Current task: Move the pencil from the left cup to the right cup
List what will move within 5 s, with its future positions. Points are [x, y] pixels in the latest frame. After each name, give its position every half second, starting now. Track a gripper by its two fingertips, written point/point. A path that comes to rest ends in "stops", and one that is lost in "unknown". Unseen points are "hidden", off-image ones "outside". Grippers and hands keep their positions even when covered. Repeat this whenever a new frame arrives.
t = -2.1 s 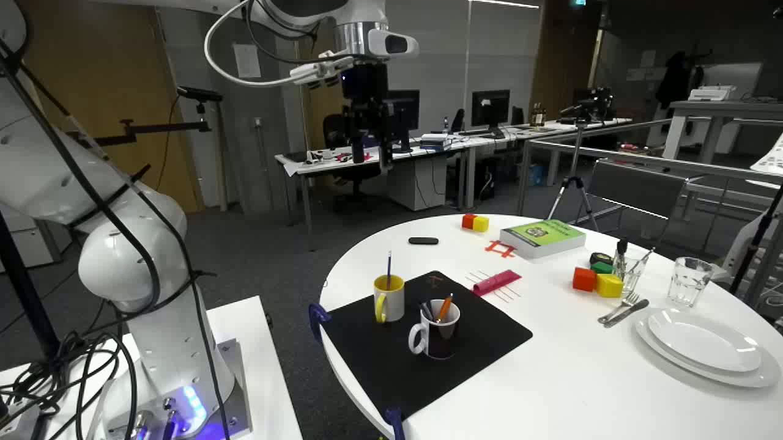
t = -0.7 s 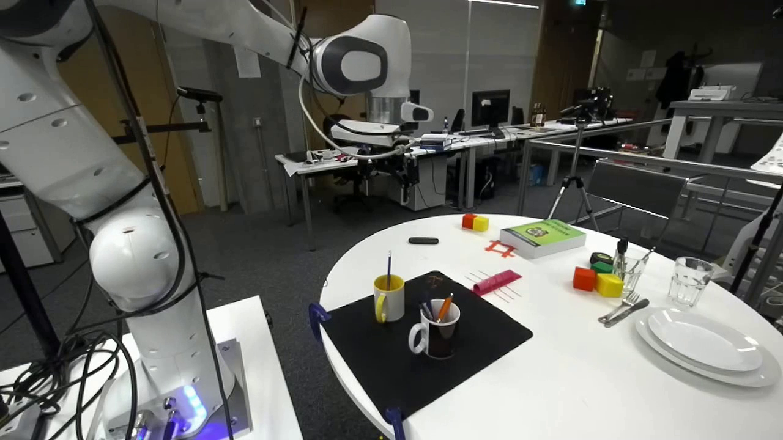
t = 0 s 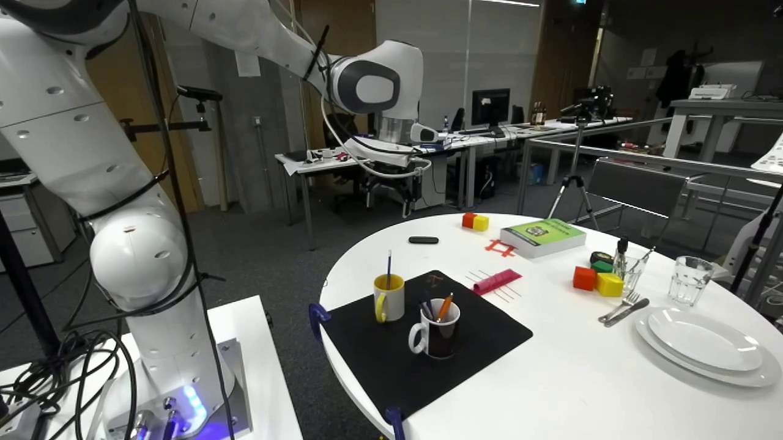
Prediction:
blue pencil: [388, 284] [388, 284] [388, 284] [388, 284] [388, 284] [388, 284] [388, 284] [388, 284] [388, 284] [387, 281] [386, 266]
gripper: [406, 217]/[373, 208] [405, 218]/[373, 209] [409, 225]/[375, 220] [409, 238]/[377, 237] [405, 245]/[374, 243] [407, 249]/[377, 247] [408, 251]/[378, 249] [412, 254]/[382, 253] [403, 258]/[383, 257] [391, 257]/[389, 257] [391, 241]/[388, 241]

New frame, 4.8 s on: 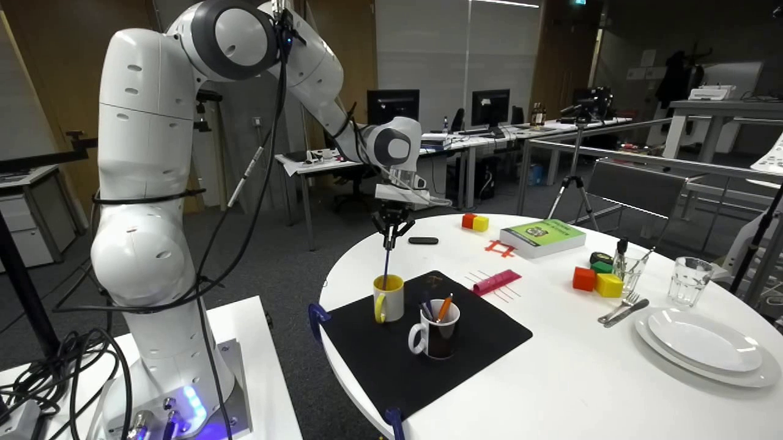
blue pencil: [385, 275] [387, 252] [393, 229] [410, 229] [420, 232] [426, 235] [438, 239] [445, 248] [446, 261] [449, 272] [451, 277]
gripper: [391, 250]/[388, 249] [390, 226]/[388, 226] [396, 203]/[393, 204] [415, 202]/[412, 202] [428, 205]/[425, 205] [428, 207]/[425, 207] [443, 208]/[440, 208] [451, 219]/[447, 218] [452, 233]/[449, 232] [457, 243]/[454, 243] [458, 247]/[455, 246]

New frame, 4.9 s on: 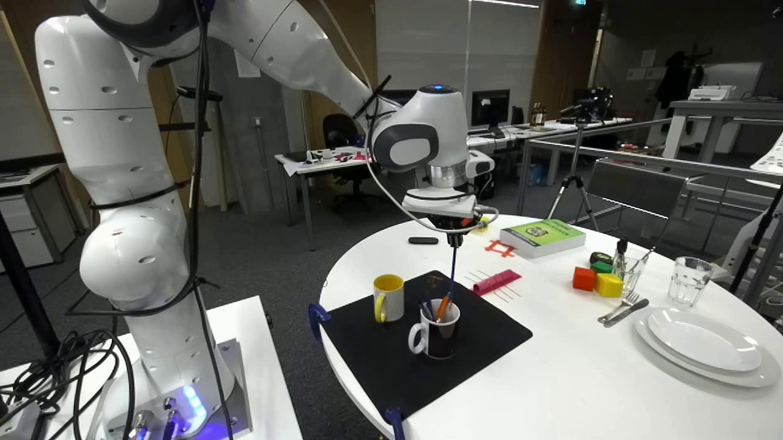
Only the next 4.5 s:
blue pencil: [451, 276] [449, 282] [447, 290] [444, 298] [444, 306] [442, 311] stops
gripper: [459, 246]/[456, 246] [457, 251]/[454, 251] [451, 261]/[448, 261] [452, 269]/[449, 268] [451, 278]/[448, 278] [462, 281]/[443, 276] [478, 269]/[441, 261] [479, 231]/[441, 229] [460, 198]/[423, 197] [431, 184]/[397, 180]

